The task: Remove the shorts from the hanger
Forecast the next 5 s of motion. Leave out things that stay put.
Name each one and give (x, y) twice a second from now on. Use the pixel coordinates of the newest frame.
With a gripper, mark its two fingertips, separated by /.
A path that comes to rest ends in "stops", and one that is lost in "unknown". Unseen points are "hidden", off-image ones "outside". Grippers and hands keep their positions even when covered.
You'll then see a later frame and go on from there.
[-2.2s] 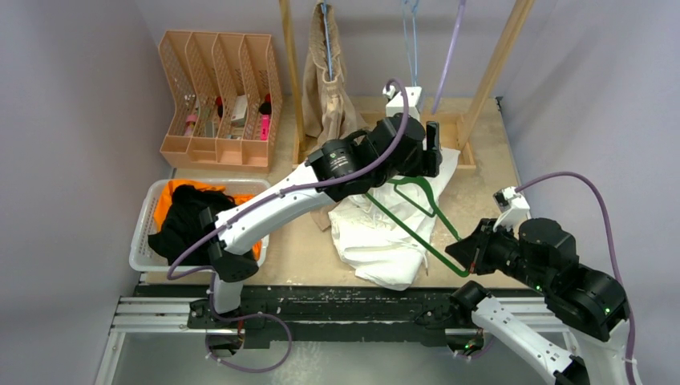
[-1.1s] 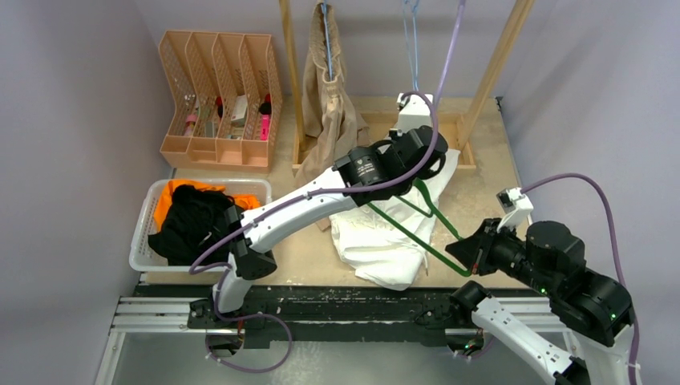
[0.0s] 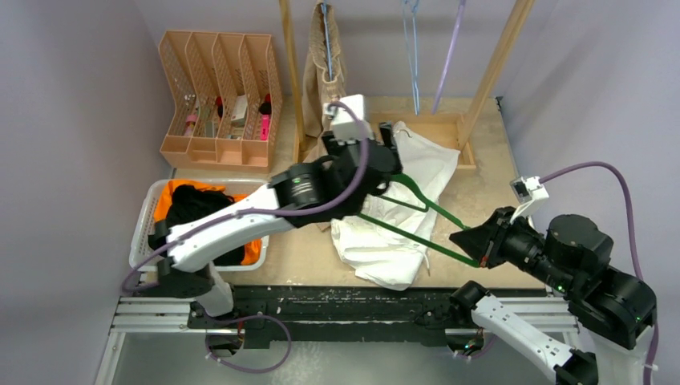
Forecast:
green hanger: (405, 214) (403, 215) (403, 216) (402, 216) (400, 216) (398, 217) (397, 217) (397, 214) (397, 211) (402, 204) (405, 172)
robot's left gripper: (360, 148)/(394, 144) (361, 140)/(396, 136) (393, 142)/(423, 144) (381, 144)/(392, 146) (371, 138)/(390, 138) (382, 138)/(389, 139) (383, 146)/(385, 146) (373, 153)/(383, 154) (366, 153)/(389, 154) (351, 130)/(382, 126) (293, 131)/(323, 121)
robot's right gripper: (452, 231)/(452, 231) (447, 228)/(447, 228) (443, 230)/(444, 230) (442, 230)/(442, 230) (443, 229)/(444, 229) (441, 226)/(441, 226) (438, 224)/(438, 224) (435, 221)/(436, 221) (436, 218)/(436, 218) (437, 220)/(437, 220) (451, 179)/(451, 179)

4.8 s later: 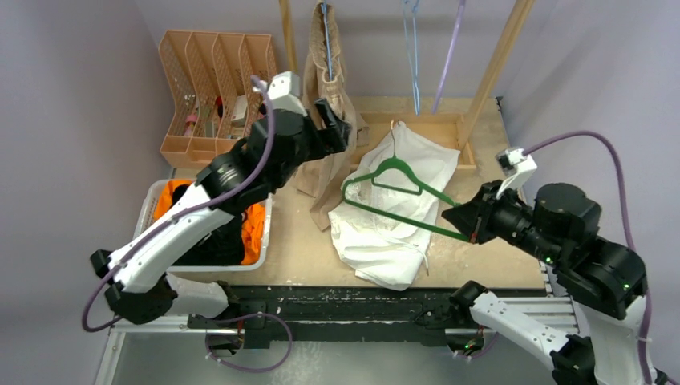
green hanger: (404, 196) (406, 145) (393, 84) (384, 46) (381, 41) (377, 29) (373, 38) (383, 44) (411, 47) (419, 41) (404, 35)
robot's left gripper: (318, 132)/(349, 125) (288, 139)/(319, 129) (291, 163)/(320, 155) (299, 170)/(328, 162) (302, 171)/(331, 163) (305, 172)/(334, 164) (306, 172)/(334, 164) (309, 174)/(337, 166) (312, 176)/(341, 168) stops
robot's right gripper: (443, 208)/(444, 208) (440, 158)/(440, 158) (426, 103)/(426, 103) (413, 68)/(413, 68) (405, 60)/(406, 60) (410, 50)/(410, 50) (406, 55)/(406, 55) (418, 60)/(418, 60) (448, 64)/(449, 64) (452, 63)/(452, 63) (429, 58)/(429, 58)

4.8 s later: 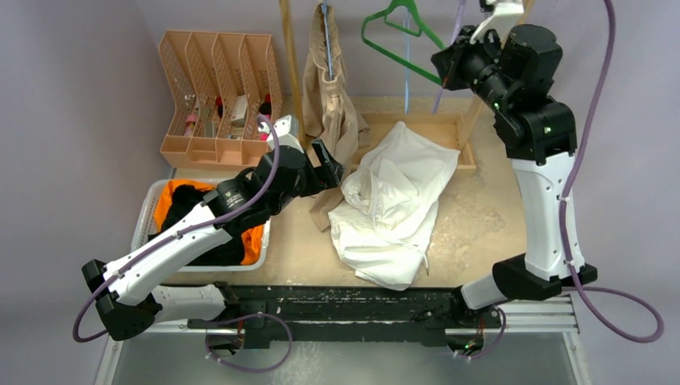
green hanger: (405, 33) (404, 38) (403, 43) (406, 51) stops
white shorts: (391, 208) (391, 208) (391, 208) (391, 208) (391, 208) (391, 209) (394, 213) (397, 217) (406, 222) (415, 227) (423, 232)
robot's left gripper: (315, 175)/(343, 167) (315, 175)/(344, 168) (316, 179)/(344, 172) (304, 194)/(333, 187) (286, 209)/(313, 198) (282, 210)/(308, 198) (307, 216)/(335, 209) (353, 219)/(382, 222) (382, 216)/(411, 224) (391, 230)/(419, 240) (405, 230)/(433, 241)
robot's right gripper: (437, 55)/(437, 55) (435, 67)/(436, 67) (419, 90)/(443, 86) (416, 192)/(442, 192) (407, 205)/(434, 218) (397, 211)/(414, 218) (399, 209)/(399, 209) (421, 219)/(421, 219) (441, 217)/(458, 234) (475, 187)/(499, 214) (469, 180)/(496, 207)

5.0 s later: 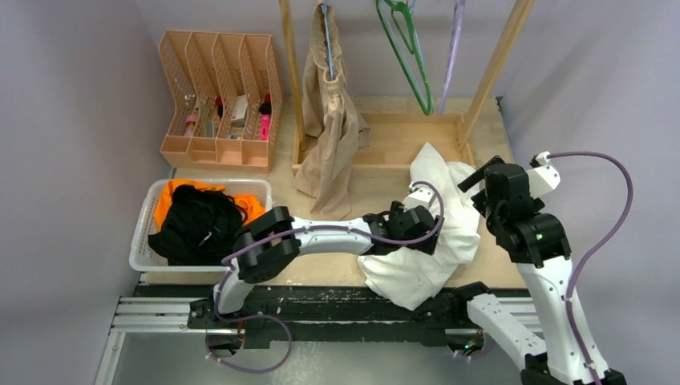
white shorts: (424, 232) (411, 233) (385, 225) (342, 194) (298, 166) (251, 153) (213, 163) (191, 181) (190, 197) (209, 213) (206, 214)
robot's left gripper: (406, 229)/(434, 241) (414, 237)/(417, 238) (379, 213)/(381, 214) (330, 187)/(332, 187) (279, 149)/(281, 149) (233, 132)/(236, 131) (206, 147)/(208, 146) (136, 153)/(138, 151) (207, 189)/(209, 188) (213, 218)/(215, 217) (176, 199)/(194, 176)
robot's right gripper: (470, 180)/(497, 207) (466, 188)/(491, 213) (456, 190)/(480, 213) (447, 190)/(471, 211) (441, 194)/(465, 213) stops

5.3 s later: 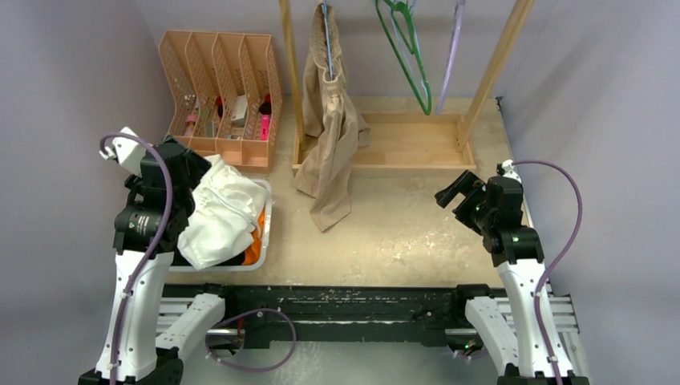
white shorts: (214, 213) (209, 214) (193, 218) (198, 220) (203, 220) (207, 221) stops
robot's left gripper: (174, 180)/(196, 156) (230, 211)/(243, 195) (192, 227)/(203, 209) (202, 231)/(215, 209) (174, 213)/(191, 184) (202, 197)/(223, 174) (187, 186)/(208, 161) (191, 179)/(215, 155) (212, 190)/(237, 170) (221, 195)/(245, 176) (219, 202)/(244, 183)
robot's right gripper: (438, 195)/(462, 213) (438, 195)/(462, 213) (438, 195)/(462, 213) (436, 195)/(461, 213) (426, 191)/(449, 201) (404, 206)/(422, 205) (343, 224)/(368, 217) (326, 207)/(354, 198) (324, 136)/(359, 130) (322, 98)/(355, 94) (319, 74)/(350, 70)

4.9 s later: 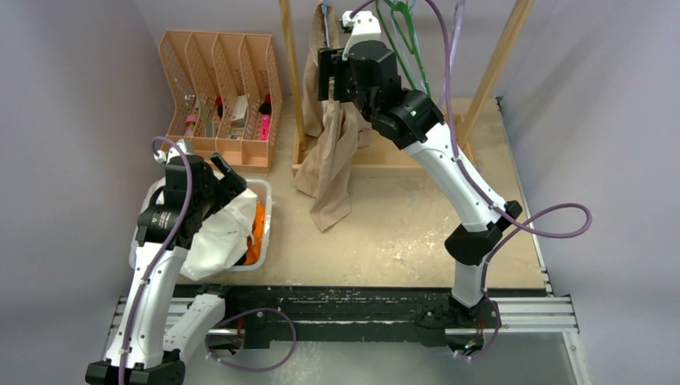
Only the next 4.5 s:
beige shorts: (331, 124) (331, 124) (331, 124) (333, 121) (343, 128) (359, 162) (370, 197) (362, 217) stops
light blue hanger: (327, 40) (327, 40) (326, 40) (334, 31) (352, 35) (364, 79) (370, 135) (349, 187) (343, 198) (336, 210)
robot's left gripper: (219, 199)/(244, 181) (217, 205)/(242, 186) (217, 201)/(243, 183) (218, 199)/(243, 181) (224, 197)/(249, 178) (232, 192)/(256, 175) (241, 183)/(264, 167) (295, 181)/(315, 171) (317, 191)/(325, 188) (323, 194)/(324, 194)
robot's right gripper: (320, 76)/(352, 72) (313, 70)/(344, 62) (321, 71)/(332, 68) (336, 65)/(336, 65) (361, 63)/(362, 63) (379, 131)/(380, 131) (389, 189)/(389, 189) (376, 216)/(376, 216) (376, 222)/(376, 222) (357, 230)/(365, 224)

